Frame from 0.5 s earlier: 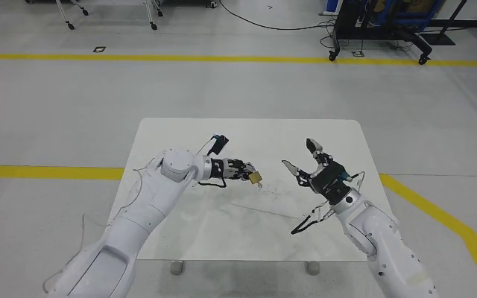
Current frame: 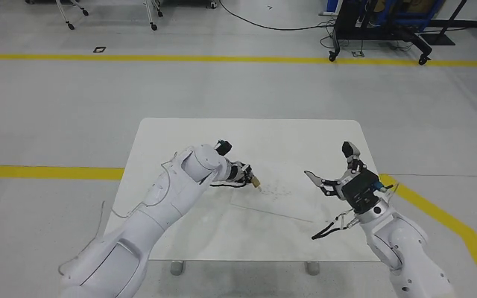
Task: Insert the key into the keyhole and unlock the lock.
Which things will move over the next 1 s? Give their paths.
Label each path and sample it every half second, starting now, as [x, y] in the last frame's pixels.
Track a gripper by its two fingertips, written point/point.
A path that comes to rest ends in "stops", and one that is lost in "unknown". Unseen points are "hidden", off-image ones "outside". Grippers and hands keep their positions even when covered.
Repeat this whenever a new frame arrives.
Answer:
brass padlock with key: [253, 180] [257, 185] [264, 185]
robot's left gripper: [253, 175]/[254, 175] [255, 189]/[269, 177] [243, 158]/[254, 139]
robot's right gripper: [303, 174]/[347, 142] [311, 176]/[351, 148] [313, 177]/[352, 147]

